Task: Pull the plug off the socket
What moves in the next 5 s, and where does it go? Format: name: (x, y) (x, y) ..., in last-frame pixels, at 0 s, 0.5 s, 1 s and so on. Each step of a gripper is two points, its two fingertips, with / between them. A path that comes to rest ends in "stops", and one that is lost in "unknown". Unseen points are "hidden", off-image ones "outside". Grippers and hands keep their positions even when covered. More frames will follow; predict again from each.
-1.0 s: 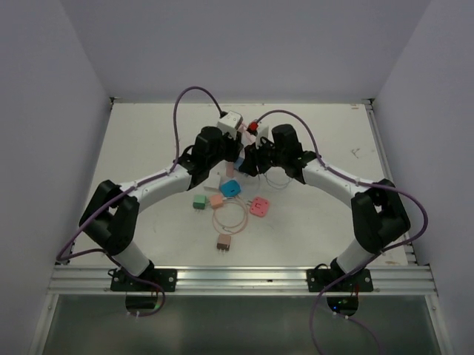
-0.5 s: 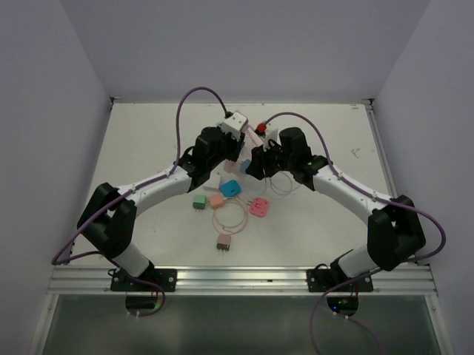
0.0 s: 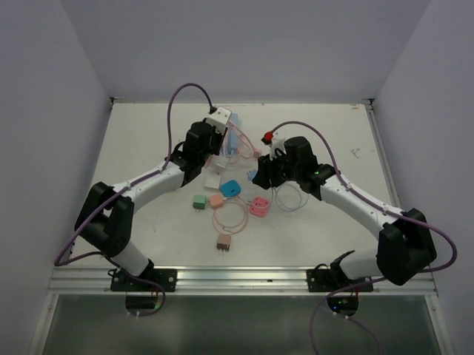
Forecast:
pink power strip: (213, 149) (211, 150) (212, 154) (212, 156) (212, 157) (213, 157) (217, 155) (205, 149) (199, 143) (192, 135) (177, 142)
light blue charger with cable: (254, 176) (265, 183) (267, 189) (267, 189) (267, 189) (267, 189) (267, 189) (267, 189) hidden hidden hidden
white plug adapter: (218, 163) (221, 163) (222, 168) (222, 170) (221, 170) (222, 170) (227, 169) hidden hidden (255, 188) (252, 189)
robot's left gripper: (213, 133)/(220, 136) (212, 132)/(219, 135) (212, 137)/(219, 140) (211, 139)/(219, 141) (211, 139)/(218, 142) (211, 140)/(218, 142) (218, 138)/(225, 140) (198, 132)/(205, 134) (197, 124)/(205, 126) (186, 114)/(193, 114) (171, 125)/(178, 123)
robot's right gripper: (255, 180)/(263, 175) (263, 186)/(273, 184) (246, 180)/(262, 171) (218, 173)/(231, 158) (217, 177)/(229, 163) (220, 177)/(227, 168) (229, 177)/(237, 168) (249, 191)/(259, 183) (253, 195)/(264, 189) (254, 193)/(265, 187) (249, 194)/(261, 188)

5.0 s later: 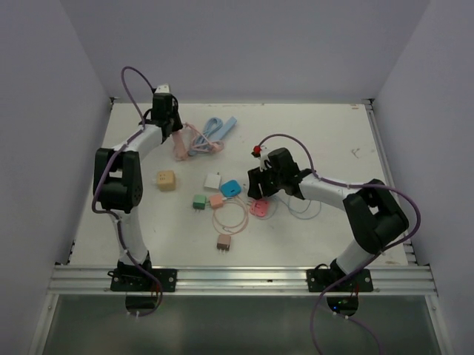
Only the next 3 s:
pink power strip: (178, 142) (167, 141) (160, 141) stops
robot's left gripper: (171, 125)/(178, 123) (159, 130)/(166, 126) (147, 130)/(166, 118) (114, 113)/(137, 98) (80, 138)/(113, 126) (68, 180)/(98, 163) (85, 190)/(112, 172)
robot's right gripper: (249, 194)/(261, 188) (243, 195)/(260, 186) (248, 177)/(268, 167) (281, 155)/(310, 151) (331, 153)/(365, 154) (334, 174)/(366, 175) (332, 171)/(364, 172)

